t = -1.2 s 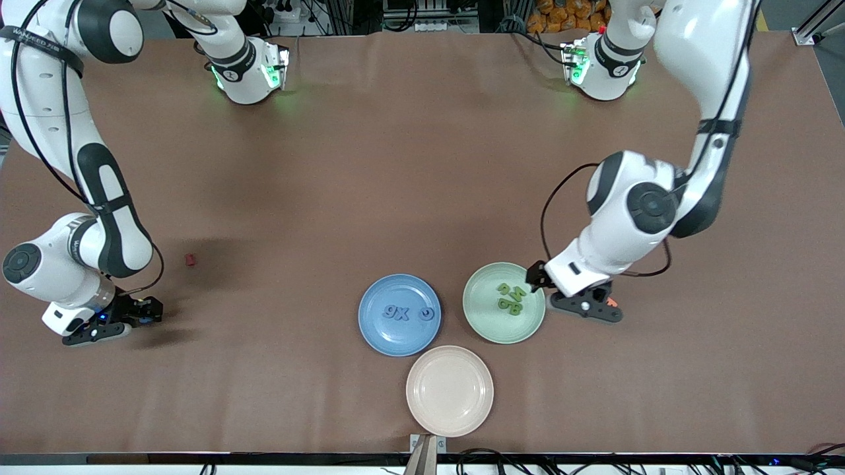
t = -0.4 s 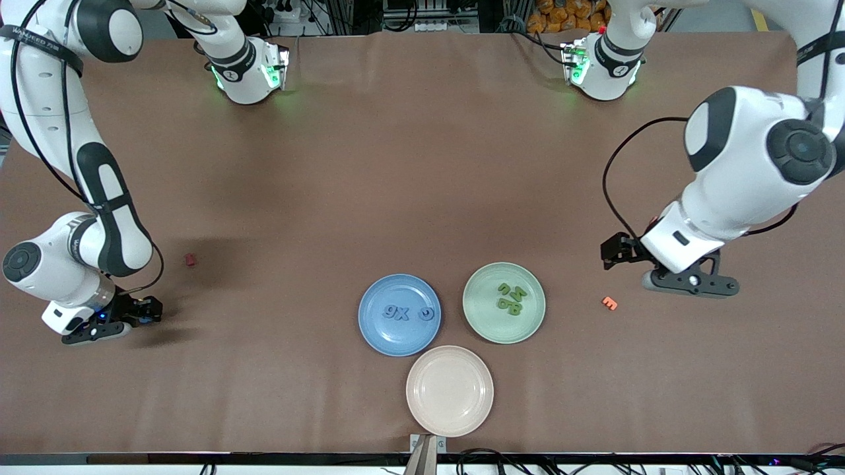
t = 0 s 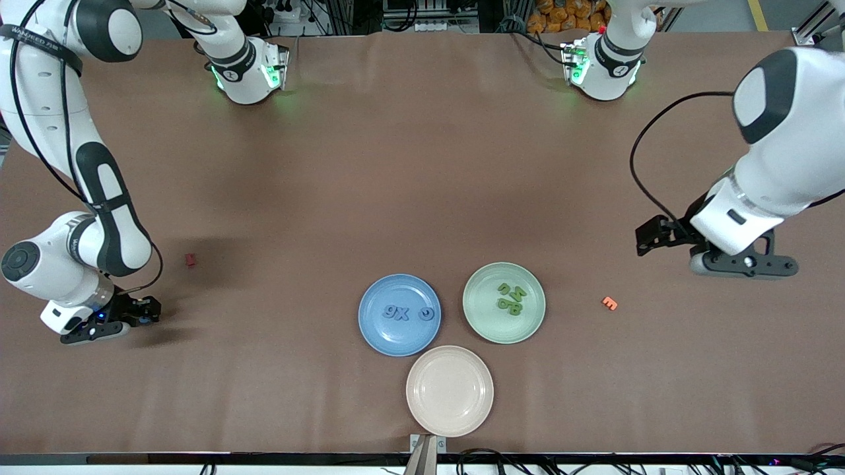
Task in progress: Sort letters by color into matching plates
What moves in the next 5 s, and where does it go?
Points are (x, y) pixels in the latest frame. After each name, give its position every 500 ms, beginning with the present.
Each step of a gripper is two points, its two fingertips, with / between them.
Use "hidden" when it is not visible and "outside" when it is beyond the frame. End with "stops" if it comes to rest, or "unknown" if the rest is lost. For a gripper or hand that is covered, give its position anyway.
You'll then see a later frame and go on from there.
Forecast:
robot's left gripper: (640, 252)/(688, 256) (677, 223)/(729, 225) (716, 194)/(769, 192) (740, 188)/(794, 187) (722, 188)/(777, 189) (720, 180)/(776, 181) stops
robot's right gripper: (135, 323)/(156, 318) (135, 322)/(154, 318) (135, 322)/(151, 319) (135, 322)/(150, 319) (143, 328)/(158, 326) (186, 336)/(199, 337) (258, 328)/(270, 333) (321, 316)/(334, 321) (377, 306)/(391, 310) (376, 304)/(404, 309) (306, 329)/(342, 331)

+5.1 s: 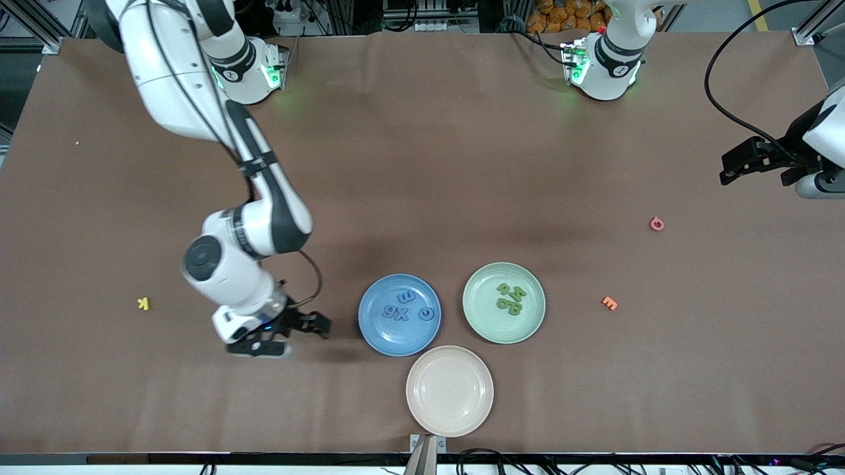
robot's right gripper: (293, 333)/(328, 335) (182, 344)/(219, 340) (102, 317)/(146, 312) (29, 253)/(81, 249) outside/(54, 185) (30, 192)/(81, 199) (52, 197)/(102, 205) (46, 192)/(96, 200) stops

